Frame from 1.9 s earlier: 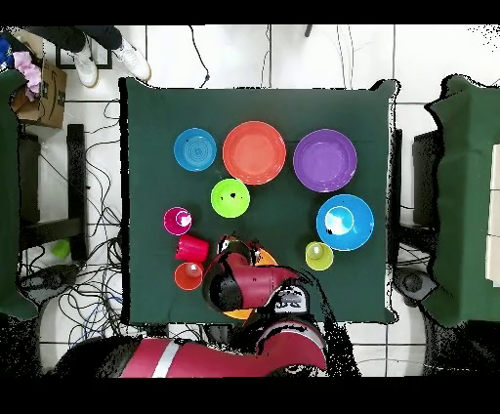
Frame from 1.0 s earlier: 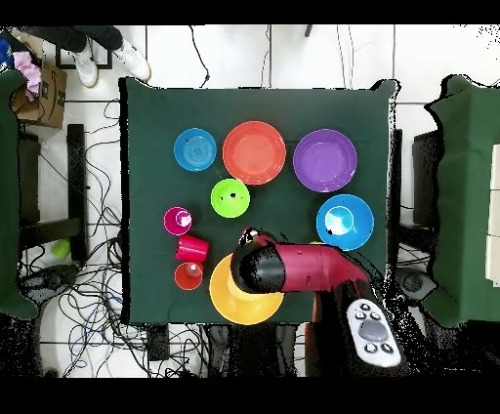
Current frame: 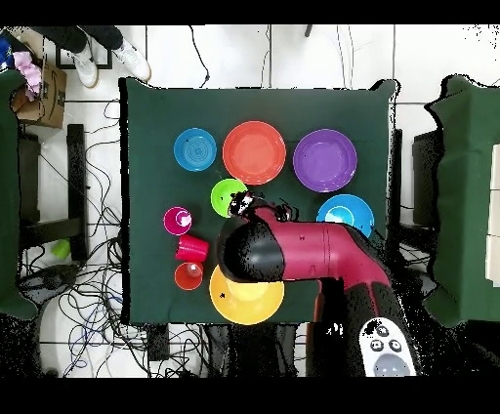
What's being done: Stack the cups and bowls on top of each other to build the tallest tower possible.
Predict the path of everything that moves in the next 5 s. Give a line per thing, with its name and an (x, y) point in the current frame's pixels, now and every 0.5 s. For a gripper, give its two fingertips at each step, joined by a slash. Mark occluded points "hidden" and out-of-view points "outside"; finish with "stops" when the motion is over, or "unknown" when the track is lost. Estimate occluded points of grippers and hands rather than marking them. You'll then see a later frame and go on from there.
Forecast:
gripper: (257, 192)/(274, 199) (255, 178)/(272, 184) (265, 161)/(281, 168) (270, 145)/(285, 153) (251, 131)/(267, 138) (247, 135)/(263, 141) (253, 144)/(267, 151) (256, 153)/(270, 160) (258, 161)/(272, 167) (261, 168)/(275, 174) (266, 175)/(280, 181)

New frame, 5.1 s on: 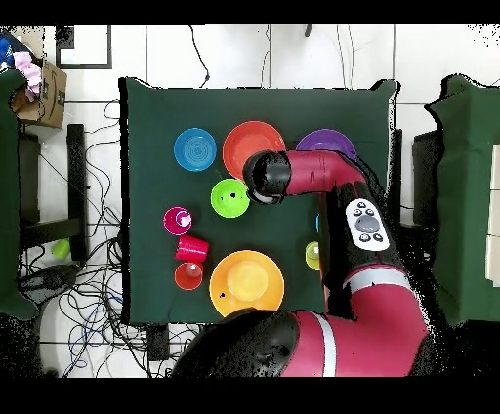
red bowl: (254, 152) (256, 155) (256, 155) (256, 155) (256, 155) (256, 155) (257, 155) (256, 165) (254, 169) (251, 165) (248, 159)
gripper: (267, 177)/(280, 183) (268, 184)/(281, 189) (268, 184)/(282, 189) (268, 183)/(282, 189) (267, 182)/(281, 188) (264, 177)/(277, 183) (258, 183)/(272, 188) (255, 188)/(268, 193) (255, 189)/(268, 194) (259, 186)/(272, 191) (267, 176)/(281, 182)

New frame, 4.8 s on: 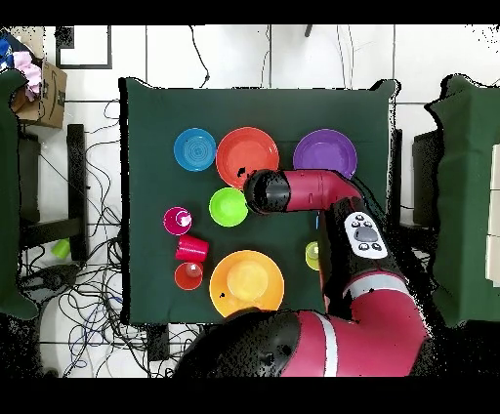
red bowl: (248, 159) (248, 159) (248, 159) (248, 159) (251, 160) (256, 159) (253, 163) (249, 159) (248, 155) (247, 162) (244, 177)
gripper: (264, 179)/(278, 185) (270, 174)/(283, 180) (269, 172)/(282, 178) (270, 176)/(283, 181) (271, 178)/(284, 184) (267, 181)/(280, 187) (266, 181)/(276, 185) (271, 175)/(272, 175) (271, 174)/(272, 174) (272, 177)/(272, 177) (272, 187)/(272, 187)

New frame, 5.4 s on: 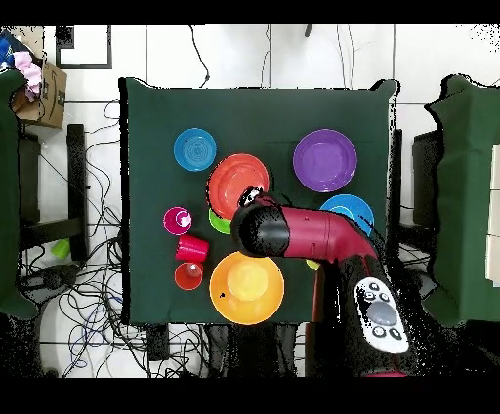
red bowl: (239, 187) (223, 208) (226, 229) (232, 248) (232, 261) (233, 274) (239, 287) (239, 297) (235, 299) (235, 298) (238, 294)
gripper: (267, 197)/(267, 197) (250, 217)/(250, 217) (251, 244)/(251, 244) (261, 264)/(261, 264) (259, 274)/(259, 274) (258, 287)/(258, 287) (266, 304)/(266, 304) (266, 310)/(266, 310) (261, 310)/(261, 310) (262, 309)/(262, 309) (261, 306)/(265, 308)

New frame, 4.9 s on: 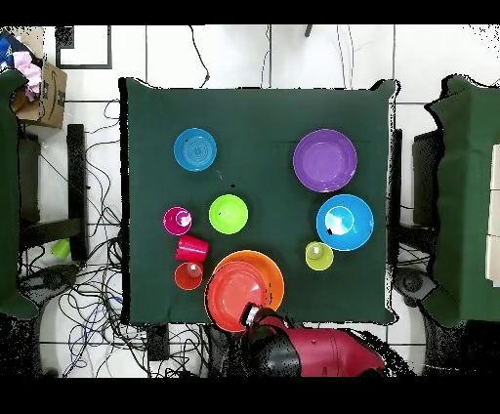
red bowl: (236, 297) (247, 285) stops
gripper: (263, 308)/(263, 308) (255, 303)/(270, 309) (256, 301)/(271, 308) (261, 272)/(276, 277) (262, 226)/(278, 231) (272, 204)/(287, 209) (284, 188)/(298, 195) (281, 178)/(295, 184) (279, 172)/(294, 177) (285, 172)/(300, 169) (299, 166)/(313, 161)

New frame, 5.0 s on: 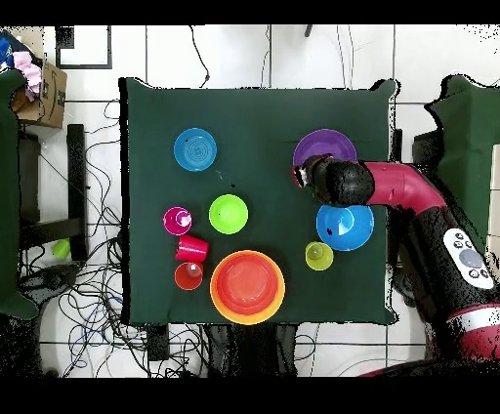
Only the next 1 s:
gripper: (298, 167)/(312, 161) (309, 156)/(323, 150) (332, 149)/(347, 145)

